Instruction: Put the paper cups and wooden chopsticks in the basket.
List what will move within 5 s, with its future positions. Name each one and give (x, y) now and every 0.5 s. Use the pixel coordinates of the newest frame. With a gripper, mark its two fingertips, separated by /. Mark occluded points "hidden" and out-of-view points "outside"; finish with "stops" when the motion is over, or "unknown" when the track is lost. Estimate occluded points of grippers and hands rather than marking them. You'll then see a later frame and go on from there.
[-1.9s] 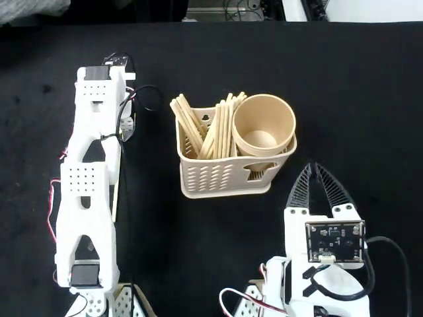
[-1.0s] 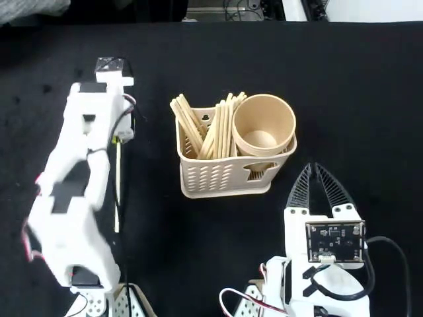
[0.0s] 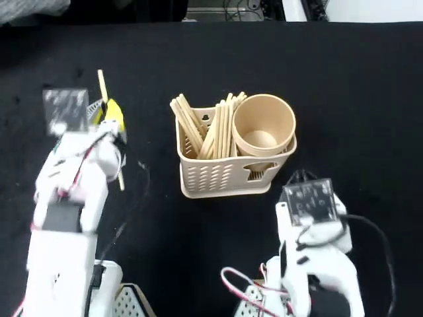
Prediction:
wooden chopstick: (111, 129) (99, 119) (137, 103) (155, 81) (167, 84) (176, 104) (185, 125) (176, 131) (153, 128) (131, 125) (116, 127)
beige plastic basket: (233, 152) (233, 152) (233, 152) (233, 152) (233, 152) (234, 152) (234, 152) (220, 150) (198, 146) (176, 143) (164, 143)
stack of paper cups: (263, 131) (263, 131) (263, 131) (263, 131) (263, 131) (263, 131) (263, 131) (249, 128) (225, 123) (202, 118) (188, 118)
left gripper: (103, 99)/(111, 99) (80, 104)/(95, 103) (119, 83)/(136, 83) (137, 57)/(151, 56) (151, 57)/(163, 56) (158, 79)/(173, 78) (161, 104)/(184, 104) (150, 114)/(176, 113) (130, 114)/(156, 113) (109, 114)/(136, 112) (95, 110)/(124, 108)
right gripper: (298, 170)/(304, 170) (296, 186)/(302, 186) (299, 191)/(305, 191) stops

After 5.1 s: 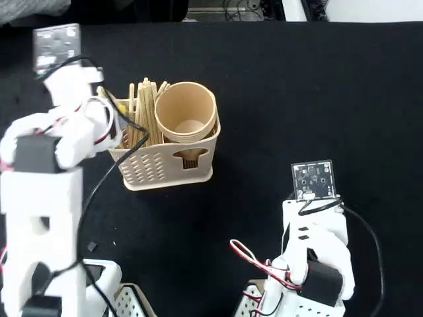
left gripper: (93, 108)/(123, 106) (73, 120)/(104, 120) (56, 158)/(85, 155) (63, 170)/(88, 167) (71, 183)/(91, 179) (76, 188)/(89, 185) (80, 192)/(87, 191) stops
right gripper: (299, 190)/(305, 190) (297, 189)/(303, 189) (288, 174)/(293, 174) (283, 184)/(289, 184) (278, 193)/(284, 193) (278, 196)/(284, 195) stops

